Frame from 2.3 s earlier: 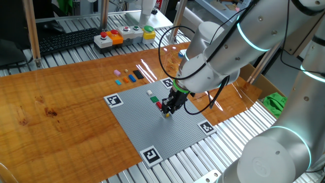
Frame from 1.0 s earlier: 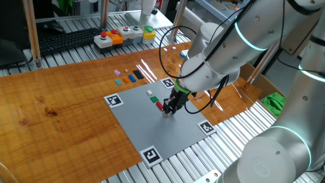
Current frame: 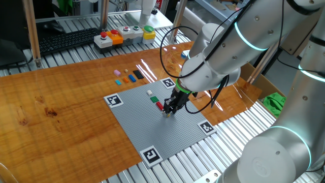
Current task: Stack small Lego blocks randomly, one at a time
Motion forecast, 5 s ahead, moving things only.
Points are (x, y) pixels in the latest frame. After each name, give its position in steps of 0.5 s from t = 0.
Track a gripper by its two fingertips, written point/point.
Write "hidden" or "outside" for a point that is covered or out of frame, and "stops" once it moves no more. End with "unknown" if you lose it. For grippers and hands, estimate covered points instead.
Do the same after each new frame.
yellow Lego brick: (167, 114) (167, 114) (167, 114) (167, 113) (168, 113) (168, 112) (167, 111) (164, 107) (163, 105) stops
gripper: (166, 115)/(173, 113) (166, 115)/(173, 113) (166, 114)/(173, 112) (167, 114)/(171, 112) (169, 112)/(170, 112) (168, 112)/(170, 112) (168, 111)/(170, 111) (164, 107)/(166, 106) stops

